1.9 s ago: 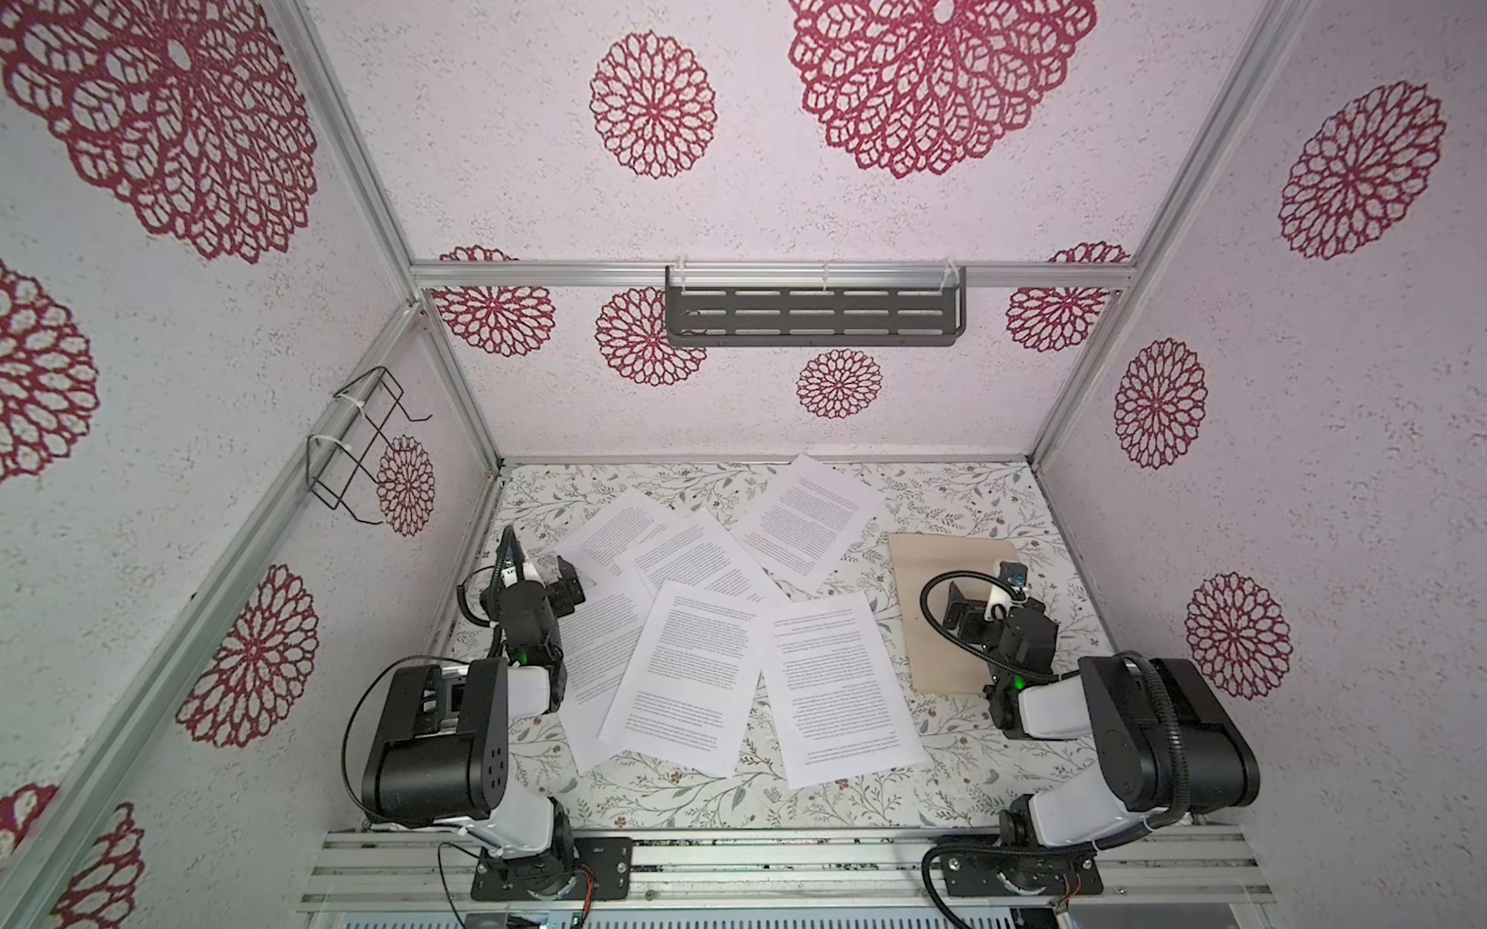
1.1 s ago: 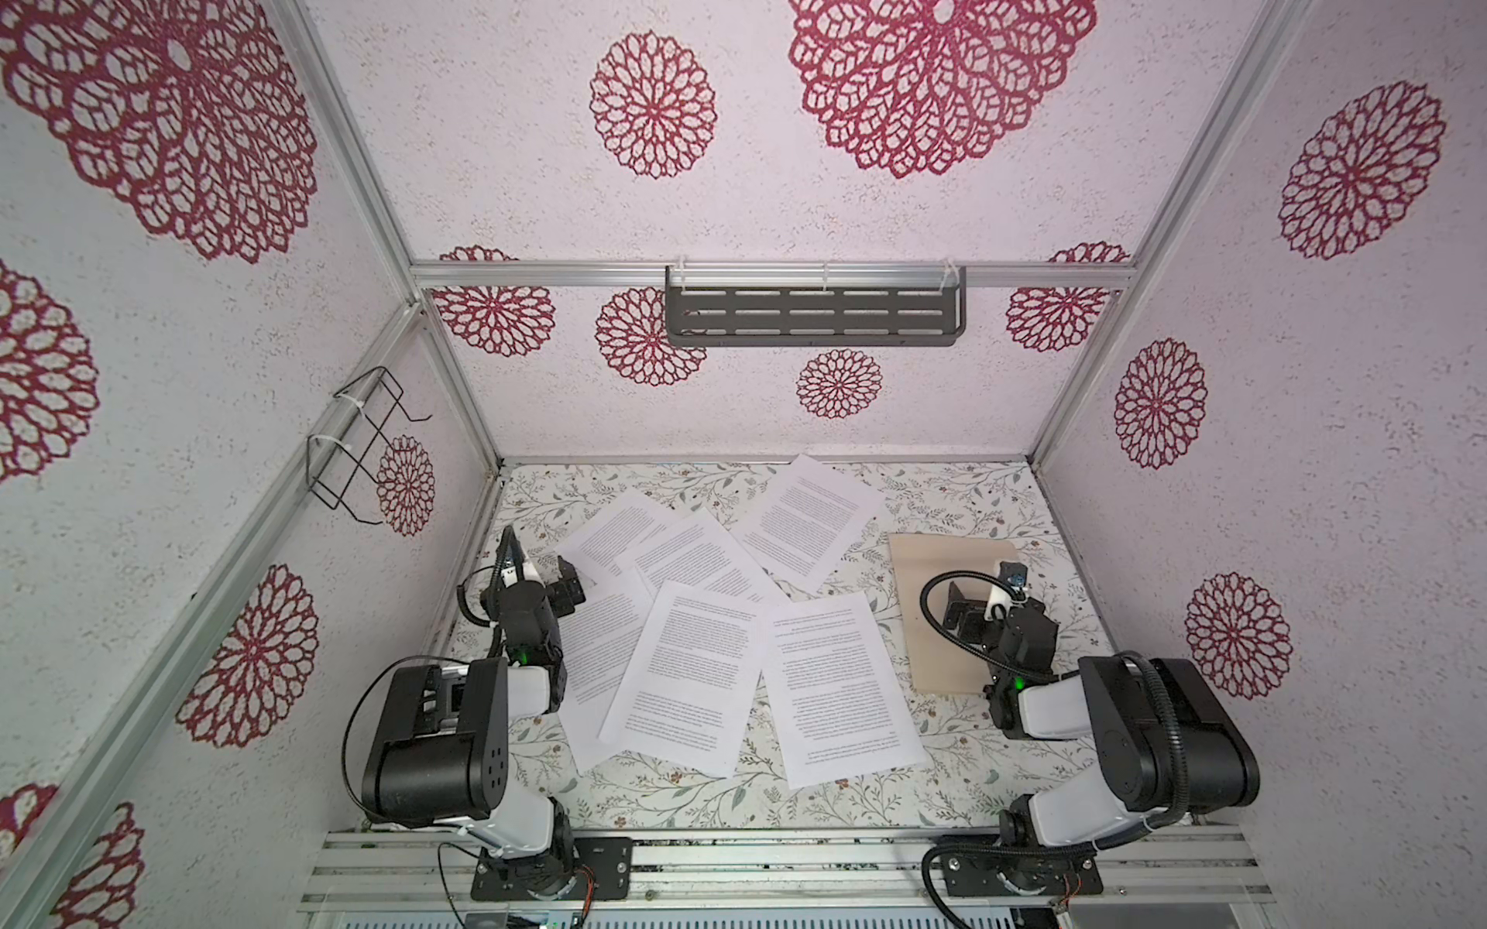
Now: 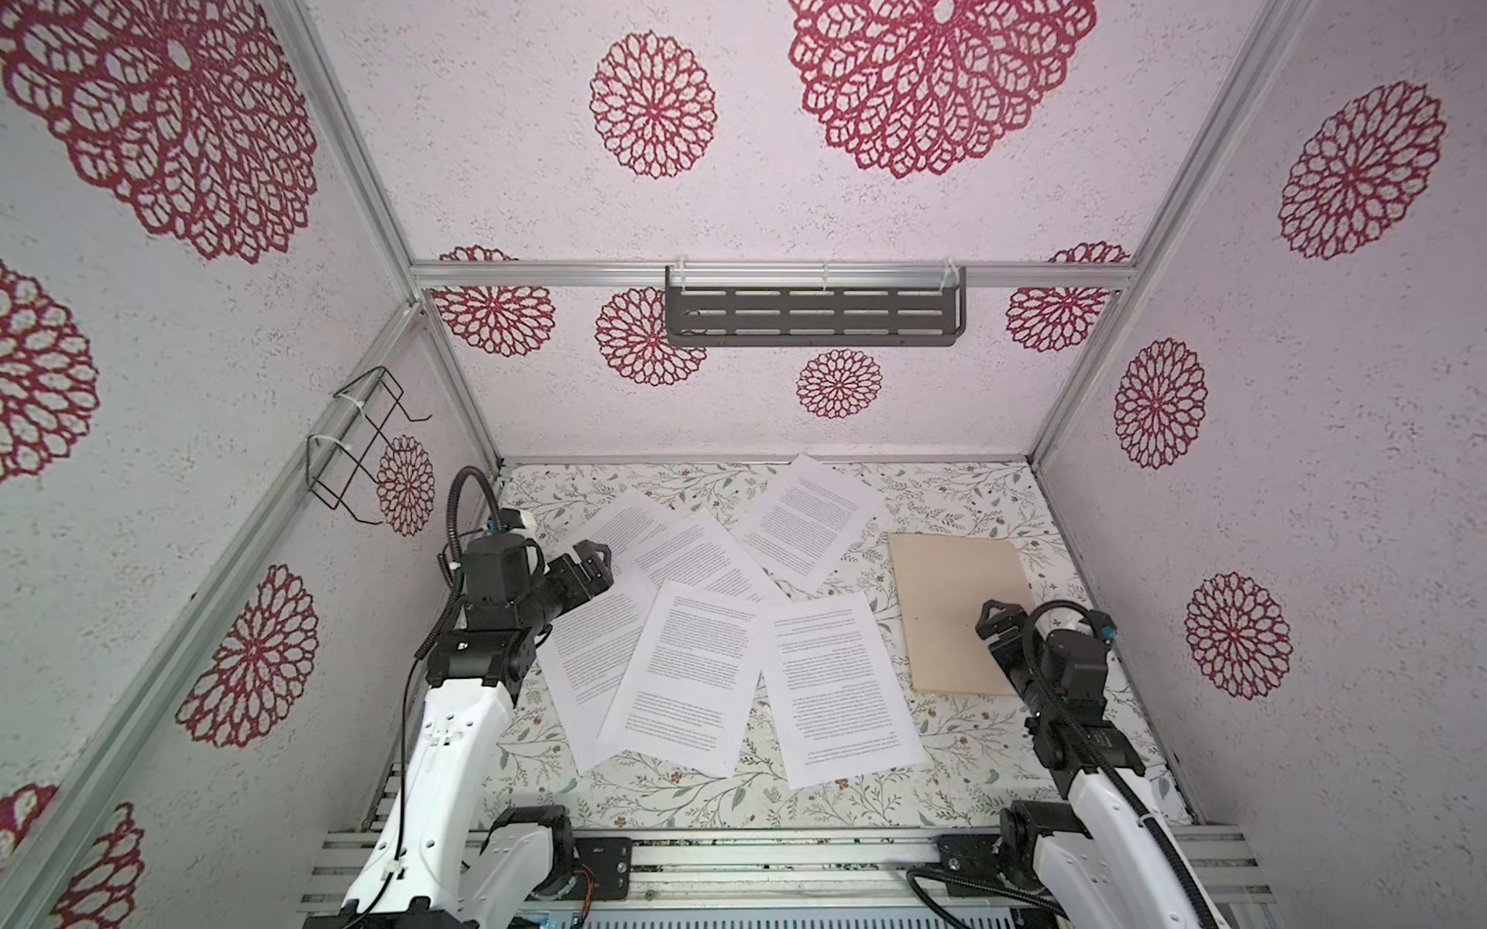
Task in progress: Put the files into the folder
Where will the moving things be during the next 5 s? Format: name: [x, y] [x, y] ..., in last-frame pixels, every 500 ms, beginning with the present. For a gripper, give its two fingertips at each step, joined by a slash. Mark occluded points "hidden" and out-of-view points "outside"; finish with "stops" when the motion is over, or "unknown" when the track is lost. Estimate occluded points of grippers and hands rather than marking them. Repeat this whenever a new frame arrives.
brown folder: [967, 611] [967, 611] [967, 611] [967, 608] [967, 608] [967, 608] [967, 598] [968, 594] [970, 588] [974, 579] [974, 566]
robot's left gripper: [559, 579]/[610, 552] [592, 591]/[638, 568] [594, 592]/[639, 569] [596, 593]/[641, 571] [597, 595]/[642, 572] [597, 595]/[642, 572] [598, 595]/[643, 572] [602, 598]/[648, 576] stops
robot's right gripper: [986, 607]/[1015, 653] [952, 659]/[964, 710] [946, 660]/[950, 703] [950, 647]/[951, 680] [947, 660]/[955, 698] [946, 659]/[952, 694] [950, 645]/[954, 674] [950, 648]/[954, 674] [960, 643]/[964, 662] [962, 641]/[962, 642] [969, 609]/[970, 609]

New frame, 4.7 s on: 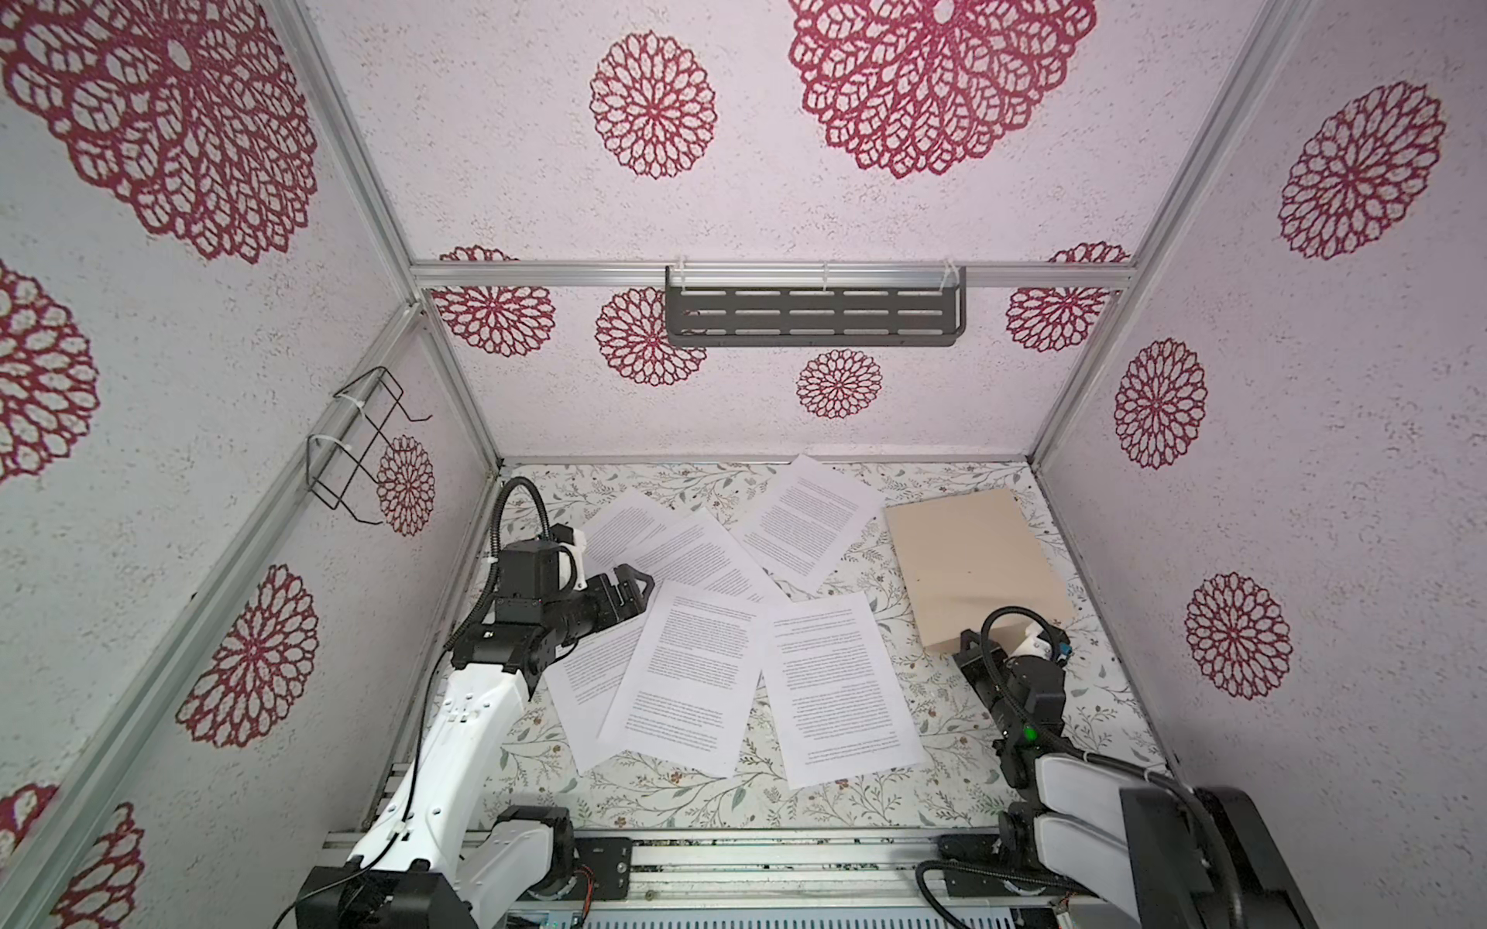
brown folder: [976, 576] [968, 564] [946, 564] [938, 562] [934, 560] [933, 560] [941, 560] [920, 569] [907, 578] stops
robot's left gripper: [606, 604]/[653, 582] [606, 607]/[654, 586] [607, 609]/[655, 588] [607, 610]/[656, 590] [606, 608]/[656, 588] [606, 607]/[656, 587] [617, 591]/[662, 570] [613, 536]/[660, 513] [668, 510]/[717, 489] [788, 565]/[835, 555] [799, 600]/[843, 590]
robot's right gripper: [965, 632]/[965, 633] [952, 615]/[953, 616] [917, 619]/[919, 619] [915, 611]/[917, 611] [889, 632]/[914, 627] [869, 649]/[920, 642] [865, 652]/[923, 653] [813, 641]/[867, 636] [813, 551]/[854, 555] [935, 569]/[965, 589] [931, 583]/[948, 596]

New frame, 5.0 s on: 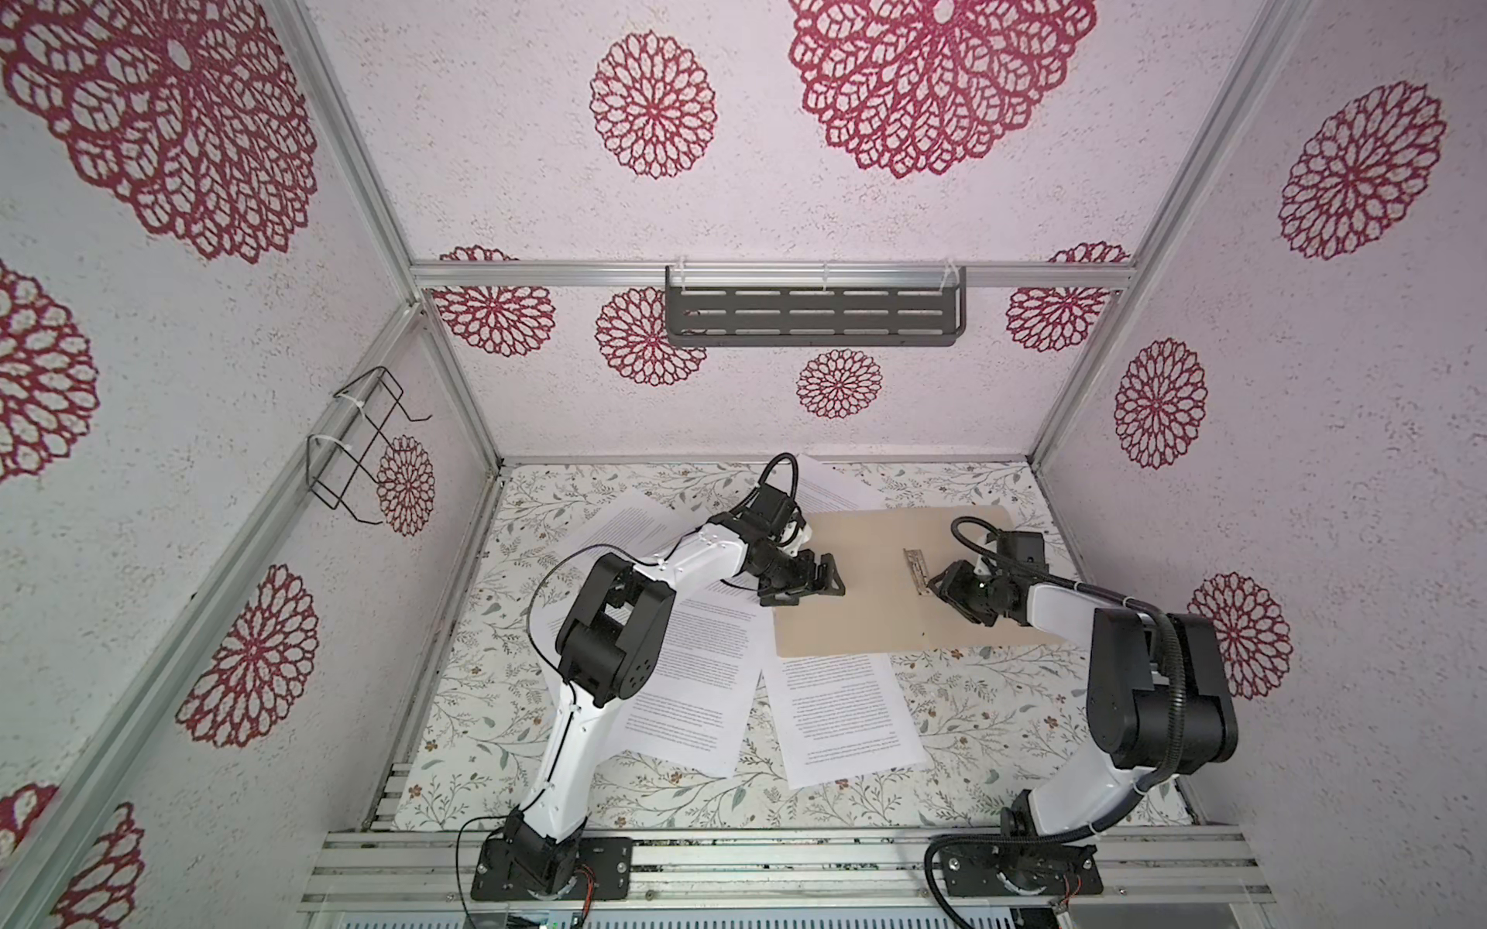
brown folder: [908, 581] [911, 581] [911, 581] [911, 581] [911, 580] [911, 576] [911, 575] [909, 571] [895, 582] [878, 597] [878, 597]
printed paper sheet: [839, 687] [839, 687] [839, 687] [839, 687] [839, 687] [839, 687] [842, 686] [845, 684] [816, 684] [781, 685] [781, 685]
printed paper sheet: [688, 676] [688, 676] [688, 676] [688, 676] [688, 676] [688, 676] [691, 676] [695, 676] [680, 667] [660, 657] [660, 657]
robot's left gripper: [799, 600]/[843, 590] [792, 611]/[836, 601] [792, 611]/[836, 601] [792, 611]/[836, 601] [792, 611]/[836, 601] [791, 610]/[835, 600] [790, 610]/[833, 599] [790, 610]/[833, 600] [753, 606]/[796, 591] [751, 614]/[797, 601] [750, 621]/[798, 612]
robot's right gripper: [931, 583]/[948, 596] [921, 587]/[930, 594] [921, 588]/[925, 592] [920, 586]/[925, 591] [922, 590]/[925, 592] [925, 590]/[926, 591] [926, 591]/[927, 592] [925, 584]/[927, 585] [902, 601]/[904, 602] [893, 615]/[894, 616] [894, 618]/[895, 619]

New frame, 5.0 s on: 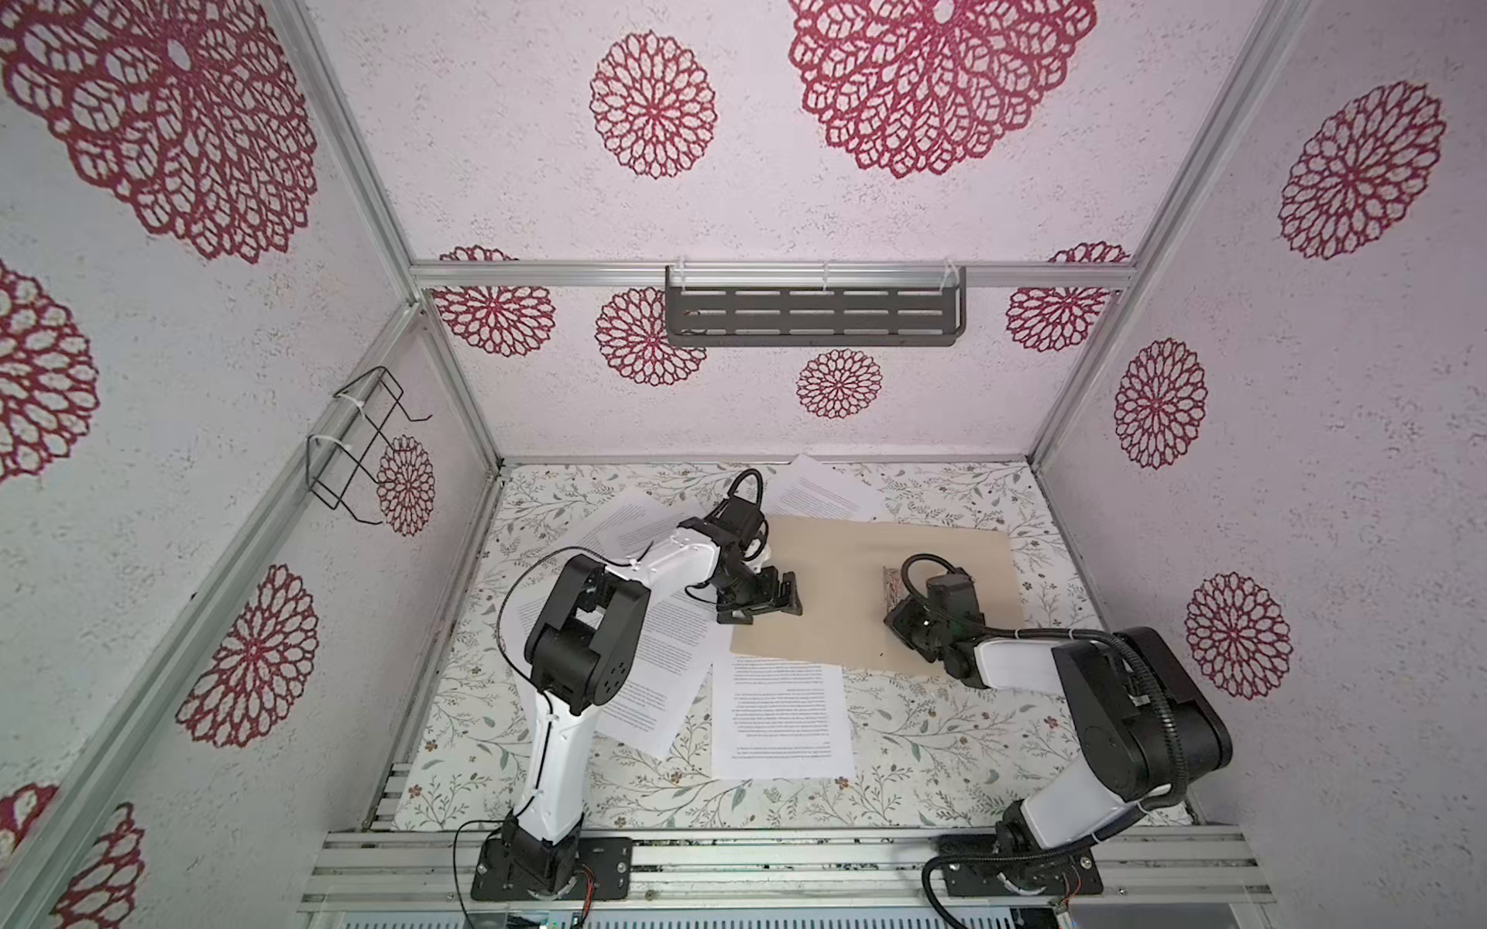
robot's right gripper: [894, 618]/[895, 619] [893, 615]/[894, 616] [899, 634]/[900, 636] [900, 637]/[901, 638] [887, 626]/[888, 627] [873, 621]/[874, 622] [874, 622]/[875, 623] [877, 624]/[878, 625] [887, 638]/[888, 639] [893, 627]/[898, 634] [908, 582]/[927, 601]

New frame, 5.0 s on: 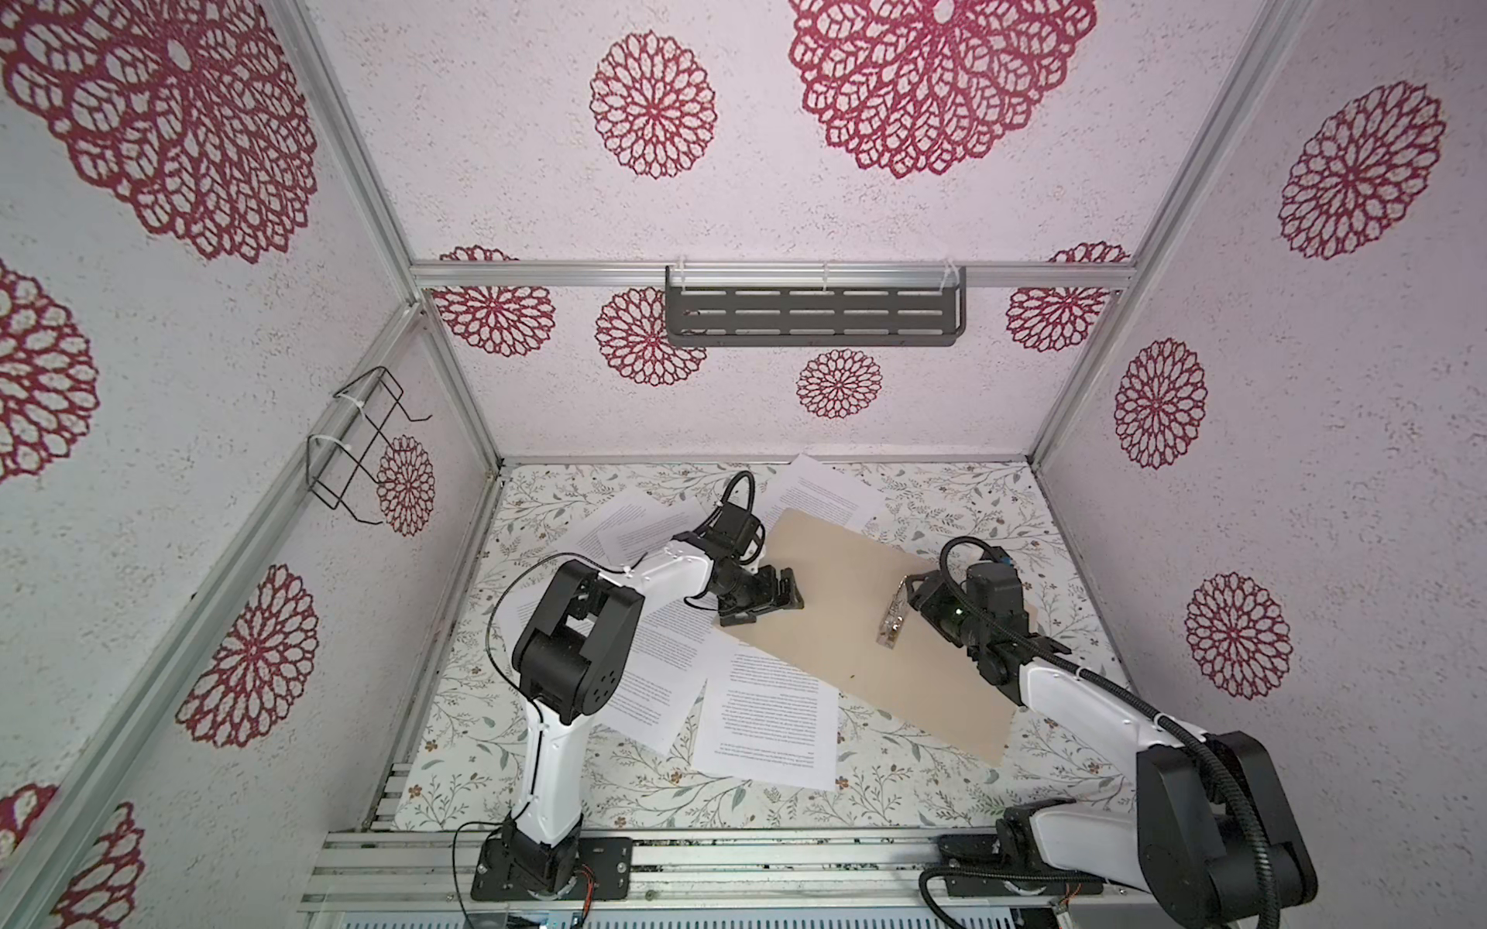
brown folder: [883, 625] [883, 625] [879, 618] [876, 615] [888, 608] [901, 600] stops
robot's left gripper: [752, 619]/[799, 605] [752, 618]/[799, 605] [752, 618]/[798, 604] [752, 618]/[798, 603] [759, 611]/[804, 594] [717, 578]/[763, 559] [647, 640]/[692, 612] [596, 651]/[632, 609] [601, 672]/[633, 626] stops
robot's right gripper: [908, 582]/[927, 601] [892, 638]/[906, 648] [890, 604]/[901, 611] [894, 599]/[901, 603] [908, 588]/[913, 591] [925, 570]/[930, 572] [887, 572]/[918, 577] [751, 601]/[785, 597] [717, 592]/[751, 589] stops

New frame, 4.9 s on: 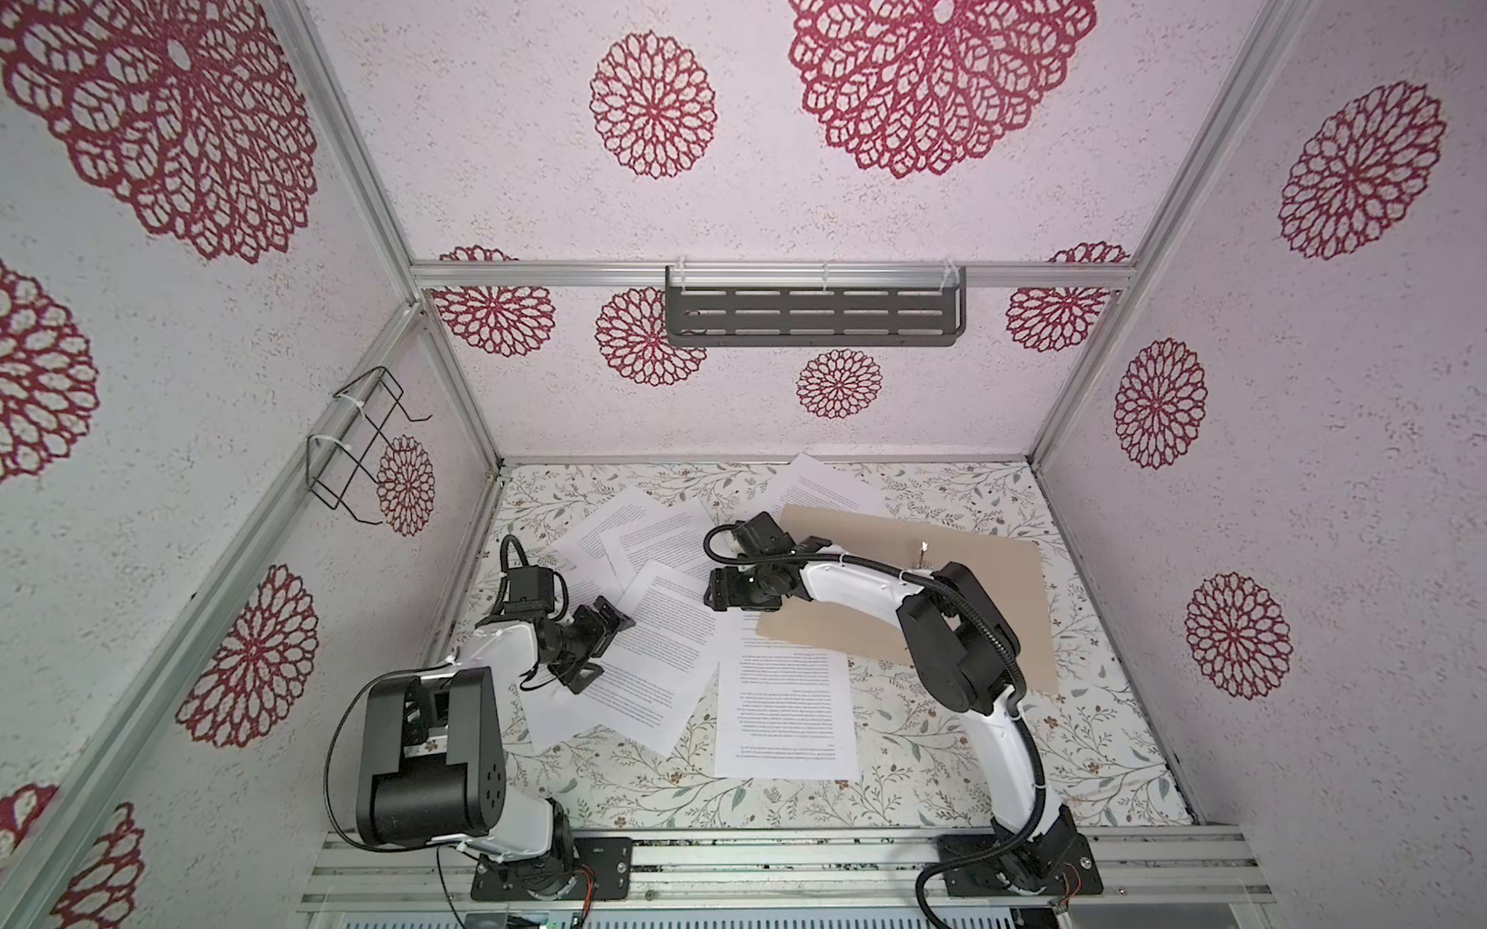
printed paper sheet: [651, 655] [651, 655] [651, 641] [653, 629] [659, 624] stops
robot's left gripper: [602, 670]/[633, 623] [603, 670]/[633, 623] [604, 669]/[634, 622] [614, 664]/[642, 617] [626, 658]/[654, 613] stops
robot's right gripper: [708, 599]/[744, 600] [715, 603]/[751, 601] [694, 605]/[729, 606] [677, 604]/[711, 610] [681, 612]/[715, 627] [692, 576]/[730, 583] [715, 569]/[754, 570] [705, 562]/[742, 562] [706, 559]/[737, 565] [692, 576]/[722, 586] [690, 596]/[719, 613]

